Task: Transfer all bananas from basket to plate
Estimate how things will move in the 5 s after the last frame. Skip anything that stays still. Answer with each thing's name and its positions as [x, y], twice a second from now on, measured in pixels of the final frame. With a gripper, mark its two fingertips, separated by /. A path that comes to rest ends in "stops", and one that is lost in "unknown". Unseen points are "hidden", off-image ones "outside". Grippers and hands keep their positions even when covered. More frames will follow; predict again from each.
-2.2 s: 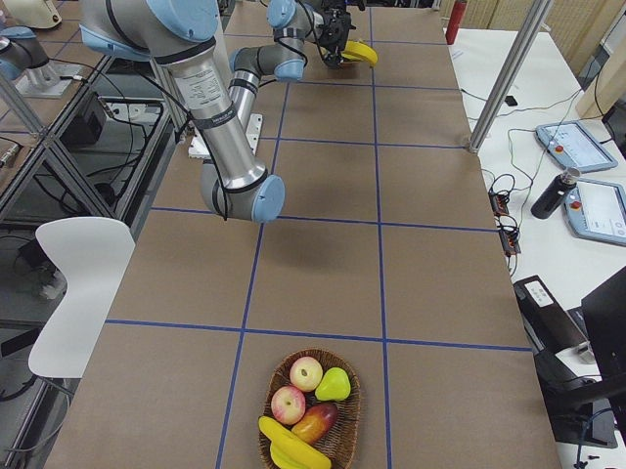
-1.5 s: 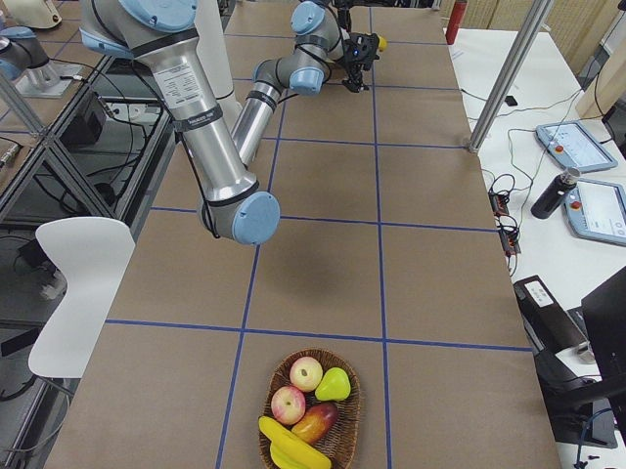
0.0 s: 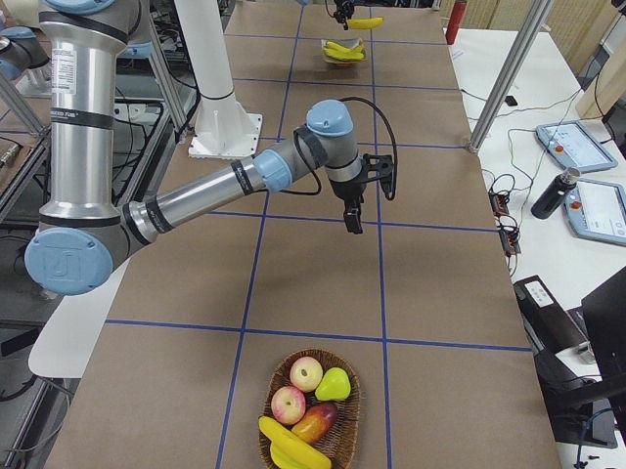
yellow banana: [365, 23] [362, 29] [359, 35] [356, 41] stops
robot's right gripper: [361, 205]/[359, 233] [356, 227]/[357, 258] [353, 237]/[354, 270] [348, 256]/[349, 290] [327, 323]/[331, 362] [306, 387]/[303, 432] [307, 424]/[294, 467] [301, 431]/outside [298, 431]/outside [300, 428]/[281, 467] [299, 428]/[283, 464]

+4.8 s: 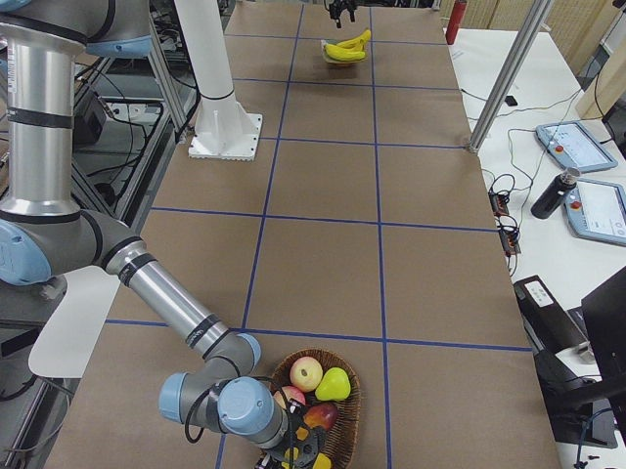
yellow banana: [293, 445] [294, 445] [302, 444] [324, 410] [359, 338] [394, 267] [404, 191] [397, 134] [386, 96] [378, 84] [370, 76]
robot's left gripper: [351, 23]/[338, 28] [351, 23]/[338, 28] [351, 23]/[338, 29] [351, 23]/[338, 29] [353, 23]/[340, 29] [364, 31]/[353, 35] [354, 62]/[342, 59] [342, 69]/[332, 61] stops
robot's right gripper: [301, 426]/[283, 464] [298, 428]/[283, 463] [303, 436]/[296, 455] [325, 421]/[319, 440] [363, 364]/[356, 382] [398, 271]/[391, 285] [403, 193]/[396, 205] [398, 123]/[391, 135] [382, 85]/[377, 97] [370, 66]/[365, 77] [360, 63]/[355, 74]

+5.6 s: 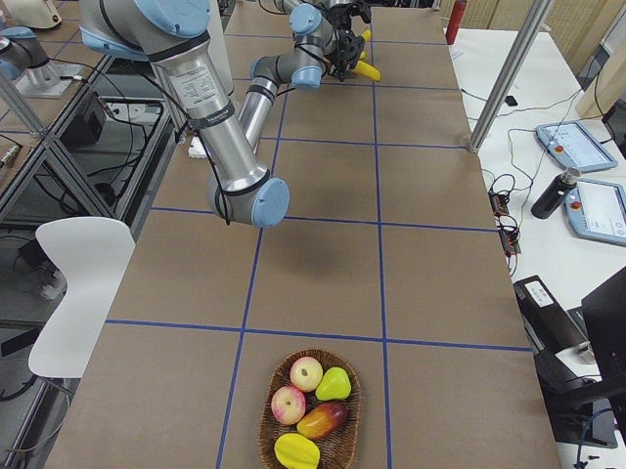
yellow banana: [361, 67] hidden hidden hidden [357, 38] [356, 39] [353, 42] [347, 47] stops
robot's left gripper: [341, 72]/[337, 68] [343, 69]/[340, 66] [352, 52]/[349, 50] [354, 35]/[349, 35] [350, 36]/[344, 38] [351, 37]/[344, 38] [348, 37]/[341, 38] [351, 35]/[334, 36] [369, 22]/[353, 26] outside/[369, 4] outside/[364, 1]
robot's right gripper: [356, 58]/[350, 73] [367, 50]/[357, 77] [383, 78]/[371, 104] [380, 133]/[371, 159] [370, 188]/[367, 216] [363, 231]/[365, 262] [361, 241]/[364, 273] [360, 242]/[363, 274] [359, 249]/[361, 282] [356, 258]/[356, 291] [353, 261]/[354, 294]

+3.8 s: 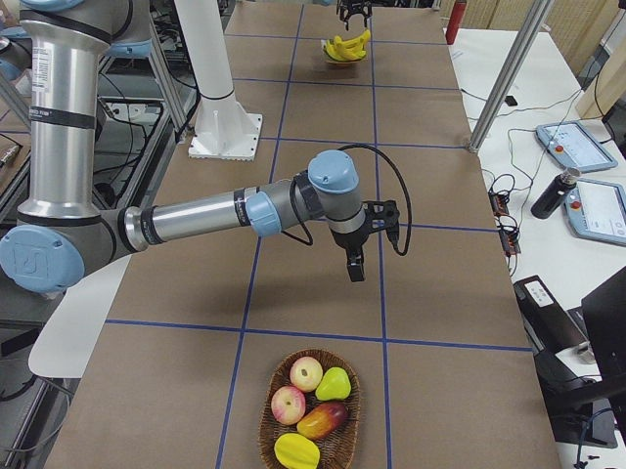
robot's left gripper: [359, 30]/[342, 33] [378, 7]/[365, 12] outside/[368, 1] outside outside outside outside stops
robot's right gripper: [360, 245]/[362, 277] [358, 255]/[359, 288] [354, 260]/[354, 293] [352, 264]/[353, 297] [340, 292]/[340, 327] [304, 329]/[300, 366] [288, 340]/[281, 378] [296, 315]/[289, 352] [298, 301]/[290, 337] stops

